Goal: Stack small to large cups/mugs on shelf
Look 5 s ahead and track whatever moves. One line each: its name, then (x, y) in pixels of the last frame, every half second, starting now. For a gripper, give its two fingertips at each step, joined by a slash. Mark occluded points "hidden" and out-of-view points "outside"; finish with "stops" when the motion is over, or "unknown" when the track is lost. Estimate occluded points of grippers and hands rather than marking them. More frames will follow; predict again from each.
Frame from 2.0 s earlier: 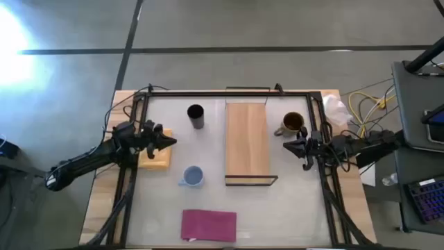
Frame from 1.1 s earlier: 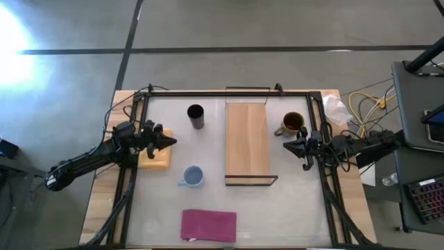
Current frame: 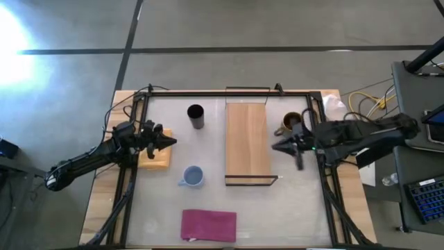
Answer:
brown mug: (291, 124) (291, 124) (291, 124) (291, 124) (291, 124) (291, 124) (290, 124) (293, 124) (276, 127) (260, 130) (248, 132)
robot's right gripper: (272, 146)/(272, 146) (239, 113)/(239, 113) (267, 100)/(267, 99) (296, 113)/(304, 111) (298, 120)/(305, 119) (295, 121)/(303, 119) (296, 123)/(300, 122) (300, 123)/(301, 123) (287, 122)/(288, 121) (260, 126)/(261, 126) (257, 129)/(258, 129)

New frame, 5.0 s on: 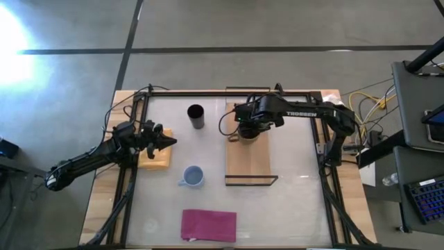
robot's left gripper: (178, 142)/(178, 142) (178, 142)/(178, 142) (178, 142)/(178, 142) (178, 142)/(178, 142) (174, 128)/(174, 128) (168, 114)/(168, 114) (136, 77)/(136, 77) (184, 88)/(184, 88) (186, 99)/(186, 99) (193, 101)/(193, 101) (187, 99)/(187, 100)
robot's right gripper: (257, 129)/(258, 129) (257, 130)/(260, 129) (254, 133)/(261, 131) (265, 123)/(273, 121) (281, 104)/(289, 102) (288, 91)/(296, 89) (286, 75)/(294, 75) (285, 76)/(293, 75) (289, 76)/(297, 74) stops

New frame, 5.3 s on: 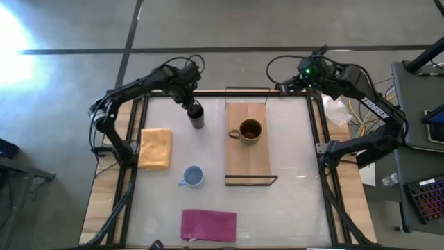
tall black cup: (196, 116) (197, 117) (197, 117) (203, 110) (217, 93) (235, 92) (242, 97) (243, 98) (244, 101) (245, 105) (246, 106)
robot's left gripper: (188, 101)/(190, 104) (192, 101)/(197, 104) (195, 105)/(199, 109) (199, 105)/(199, 105) (209, 82)/(209, 82) (228, 82)/(228, 82) (236, 86)/(236, 86) (238, 88)/(238, 88) (240, 95)/(240, 95) (242, 96)/(242, 96) (243, 97)/(244, 97)
robot's right gripper: (294, 81)/(302, 78) (294, 82)/(303, 80) (294, 83)/(303, 80) (294, 83)/(303, 80) (298, 89)/(306, 86) (289, 87)/(296, 85) (281, 102)/(285, 101) (264, 100)/(264, 100) (261, 105)/(261, 105) (254, 110)/(254, 110) (254, 111)/(254, 111)

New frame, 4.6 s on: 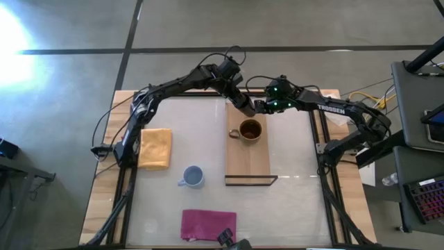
robot's left gripper: (242, 96)/(242, 96) (244, 98)/(245, 99) (244, 94)/(247, 97) (244, 92)/(248, 95) (234, 96)/(237, 99) (205, 119)/(208, 124) (190, 147)/(194, 150) (190, 164)/(193, 168) (193, 168)/(196, 172) stops
robot's right gripper: (254, 111)/(254, 111) (255, 111)/(255, 111) (256, 114)/(256, 114) (255, 112)/(255, 112) (258, 113)/(258, 113) (272, 107)/(273, 107) (276, 111)/(280, 110) (276, 112)/(280, 110) stops

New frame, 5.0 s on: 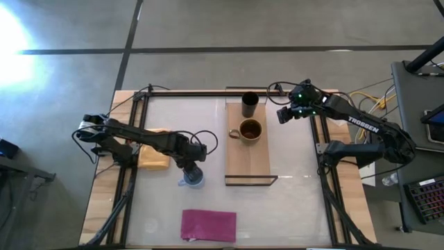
light blue mug: (193, 177) (198, 168) (219, 147) (229, 152) (239, 157) (249, 162) stops
robot's left gripper: (194, 169)/(195, 171) (197, 160)/(197, 160) (217, 137)/(217, 137) (242, 140)/(242, 140) (249, 148)/(249, 148) (251, 152)/(251, 152) (251, 152)/(251, 152) (252, 150)/(253, 152) (252, 149)/(254, 153) (254, 144)/(255, 148) (254, 124)/(255, 129)
robot's right gripper: (278, 114)/(282, 112) (280, 117)/(284, 115) (286, 122)/(289, 121) (288, 133)/(289, 133) (281, 142)/(282, 141) (273, 151)/(273, 151) (264, 156)/(265, 156) (261, 163)/(261, 163) (262, 163)/(262, 163) (262, 162)/(263, 161) (281, 134)/(281, 133)

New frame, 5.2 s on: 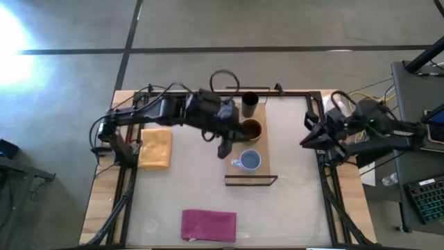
robot's left gripper: (251, 131)/(251, 137) (216, 123)/(215, 127) (185, 128)/(185, 132) (171, 131)/(170, 135) (176, 140)/(176, 143) (179, 141)/(179, 144) stops
robot's right gripper: (302, 144)/(301, 143) (329, 146)/(328, 145) (318, 147)/(317, 145) (299, 142)/(298, 141) (291, 136)/(290, 135) (281, 144)/(281, 143) stops

